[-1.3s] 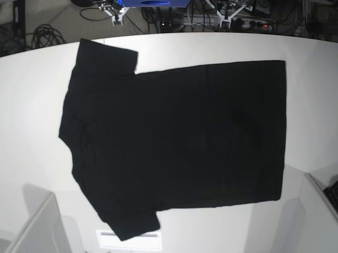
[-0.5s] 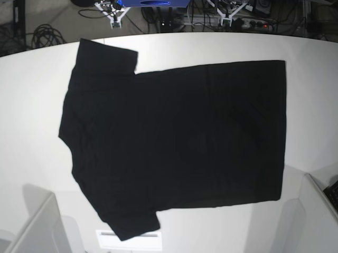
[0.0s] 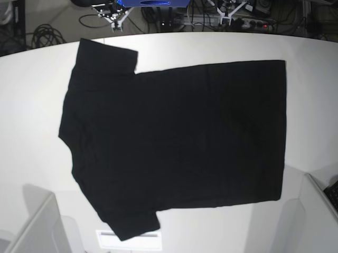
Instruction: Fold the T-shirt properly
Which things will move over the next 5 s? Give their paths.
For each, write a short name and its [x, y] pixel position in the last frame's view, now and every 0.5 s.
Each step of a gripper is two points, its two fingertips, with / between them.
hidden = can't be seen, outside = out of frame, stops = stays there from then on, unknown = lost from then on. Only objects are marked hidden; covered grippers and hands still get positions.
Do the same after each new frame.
robot's left gripper: [221, 7]/[221, 7] [227, 4]/[227, 4] outside outside [292, 24]/[292, 24] [312, 38]/[293, 40] [308, 50]/[293, 54] [315, 57]/[303, 63] [300, 59]/[287, 63] [289, 65]/[277, 70] [283, 72]/[273, 77]
robot's right gripper: [121, 8]/[121, 8] [118, 8]/[118, 8] [111, 1]/[111, 1] [81, 7]/[81, 7] [51, 40]/[51, 40] [73, 77]/[60, 71] [71, 78]/[61, 71] [88, 72]/[82, 69] [85, 69]/[85, 69] stops

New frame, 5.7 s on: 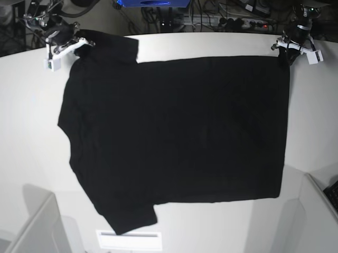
black T-shirt: [170, 129] [170, 121] [170, 122] [172, 134] [173, 141] [173, 143] stops
robot's left gripper: [283, 69]/[283, 69] [284, 56]/[283, 56] [289, 75]/[288, 75] [289, 88]/[289, 88] [290, 96]/[290, 96] [291, 101]/[291, 101] [290, 110]/[289, 110] [285, 116]/[285, 117] [298, 115]/[288, 126] [298, 86]/[287, 97] [295, 95]/[284, 106]
robot's right gripper: [83, 59]/[83, 59] [84, 52]/[83, 52] [80, 74]/[80, 74] [80, 103]/[80, 103] [80, 120]/[79, 120] [88, 132]/[88, 132] [91, 142]/[91, 142] [89, 143]/[88, 143] [81, 149]/[75, 146] [68, 117]/[59, 107] [67, 103]/[62, 92]

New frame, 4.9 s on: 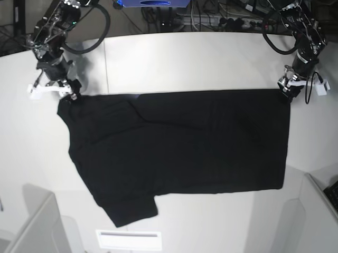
black T-shirt: [173, 145] [173, 145] [173, 145] [175, 141] [174, 120] [175, 109] [174, 105] stops
robot's left gripper: [295, 92]/[284, 104] [293, 99]/[284, 111] [287, 101]/[286, 102] [289, 98]/[289, 99] [290, 81]/[290, 81] [289, 62]/[289, 63] [290, 61]/[289, 61] [290, 61]/[290, 62] [320, 58]/[307, 67] [335, 84]/[324, 91] [316, 110]/[316, 110]
robot's right gripper: [72, 106]/[66, 95] [66, 111]/[62, 100] [66, 111]/[64, 105] [66, 100]/[65, 99] [65, 73]/[64, 72] [68, 62]/[67, 61] [63, 62]/[62, 61] [63, 62]/[62, 61] [64, 61]/[60, 55] [42, 91]/[37, 85] [79, 150]/[66, 145]

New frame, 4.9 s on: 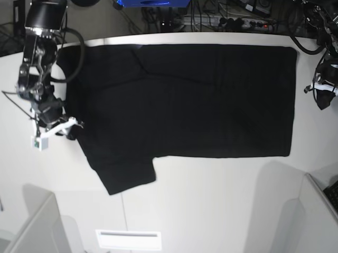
robot's left gripper: [321, 109]/[321, 109] [313, 111]/[313, 111] [313, 110]/[313, 110] [313, 108]/[312, 108] [323, 135]/[298, 143] [307, 154]/[282, 160] [295, 156]/[271, 161] [283, 157]/[283, 157] [278, 155]/[277, 155] [281, 157]/[280, 157] [289, 147]/[288, 147]
robot's right gripper: [72, 139]/[62, 135] [84, 181]/[72, 174] [104, 177]/[91, 172] [99, 173]/[95, 172] [98, 173]/[97, 172] [98, 173]/[98, 173] [98, 173]/[97, 173] [98, 174]/[98, 174] [92, 175]/[92, 174] [85, 173]/[85, 173] [89, 159]/[89, 159]

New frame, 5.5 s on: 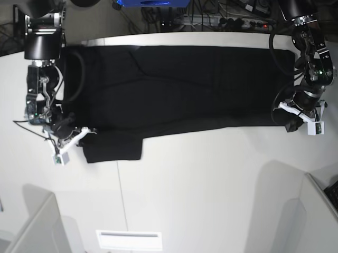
black T-shirt: [168, 94] [169, 89] [171, 84] [171, 81] [172, 79] [172, 78] [172, 78] [172, 78] [172, 78] [172, 79] [174, 90]
robot's left gripper: [288, 132]/[287, 132] [291, 130]/[290, 130] [294, 122]/[293, 122] [295, 117]/[294, 117] [292, 108]/[292, 108] [290, 100]/[289, 100] [298, 95]/[282, 96] [284, 101]/[284, 101] [284, 89]/[284, 89] [285, 95]/[284, 95] [284, 88]/[284, 88]
robot's right gripper: [84, 149]/[84, 149] [75, 143]/[75, 143] [65, 128]/[65, 128] [63, 112]/[63, 112] [65, 89]/[65, 89] [67, 84]/[66, 84] [70, 81]/[61, 79] [57, 95]/[57, 95] [66, 112]/[66, 112] [62, 108]/[62, 108] [85, 93]/[85, 93]

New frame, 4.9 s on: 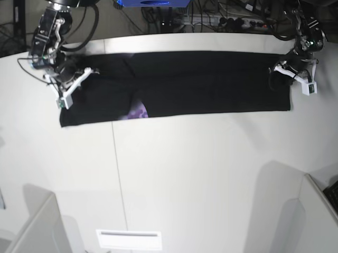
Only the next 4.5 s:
black T-shirt: [173, 85] [173, 95] [172, 96] [172, 96] [175, 96] [190, 96] [199, 95] [192, 95] [182, 95] [179, 95]
robot's left gripper: [283, 85]/[283, 85] [289, 109]/[289, 109] [303, 100]/[303, 100] [304, 90]/[283, 98] [287, 93]/[273, 97] [283, 94]/[282, 94] [306, 98]/[305, 98] [272, 93]/[271, 93] [239, 91]/[237, 91] [220, 94]/[218, 94]
robot's right gripper: [85, 87]/[85, 87] [82, 96]/[82, 96] [80, 99]/[80, 99] [80, 98]/[80, 98] [99, 94]/[99, 94] [98, 94]/[98, 94] [102, 93]/[102, 93] stops

